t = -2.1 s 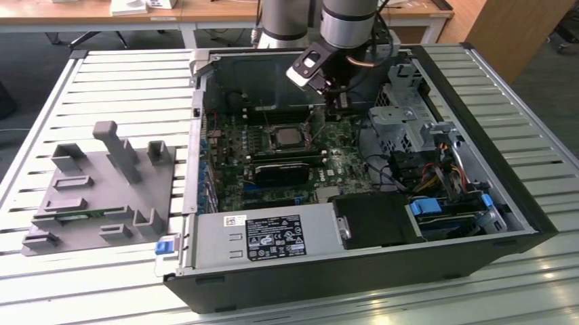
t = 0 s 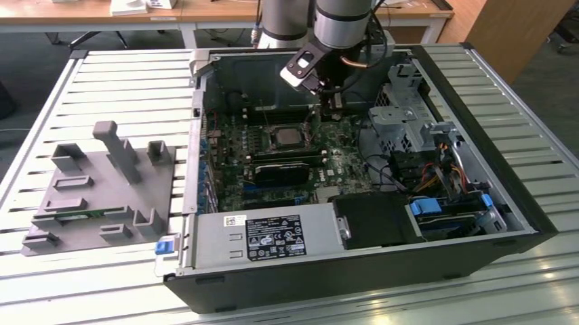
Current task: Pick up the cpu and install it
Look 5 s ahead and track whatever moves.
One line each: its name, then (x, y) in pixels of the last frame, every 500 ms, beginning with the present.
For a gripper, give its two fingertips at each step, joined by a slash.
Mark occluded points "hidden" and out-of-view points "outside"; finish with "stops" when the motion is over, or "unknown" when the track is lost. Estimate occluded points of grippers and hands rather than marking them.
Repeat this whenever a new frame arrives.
metal CPU socket retention plate: (311, 124) (310, 123) (309, 123) (308, 123) (307, 123) (305, 123) (300, 124) (295, 126) (293, 129) (292, 131) (290, 134)
gripper: (324, 127)/(324, 127) (323, 127)/(323, 127) (322, 127)/(322, 127) (320, 128)/(320, 127) (318, 128)/(318, 128) (316, 128)/(316, 128) (315, 129)/(315, 128) (314, 129)/(314, 129) (311, 129)/(311, 129) stops

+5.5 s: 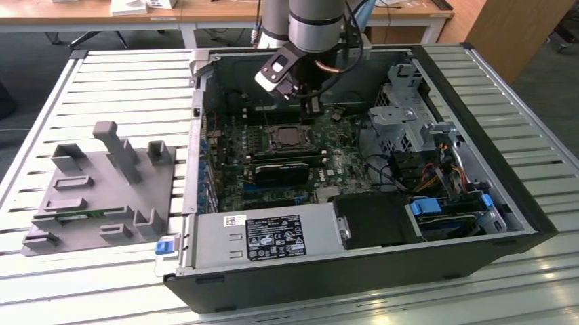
gripper: (306, 131)/(306, 131) (299, 132)/(298, 132) (297, 132)/(297, 132) (297, 134)/(297, 133) (297, 134)/(297, 134) (295, 135)/(295, 135) (292, 137)/(292, 137) stops

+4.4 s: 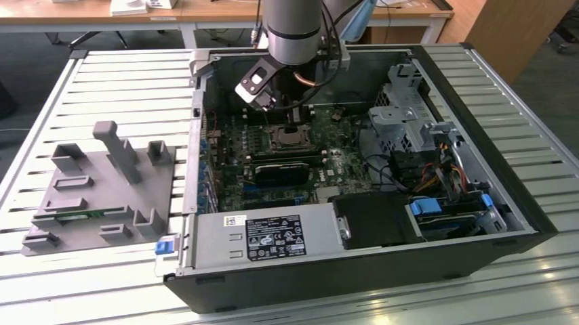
gripper: (291, 139)/(291, 139) (291, 140)/(291, 139) (291, 140)/(291, 140) (291, 140)/(291, 140) (291, 139)/(291, 139) (291, 137)/(291, 137) (291, 134)/(291, 134) (291, 133)/(291, 132) (292, 130)/(292, 130) (292, 127)/(292, 127) (292, 124)/(292, 124)

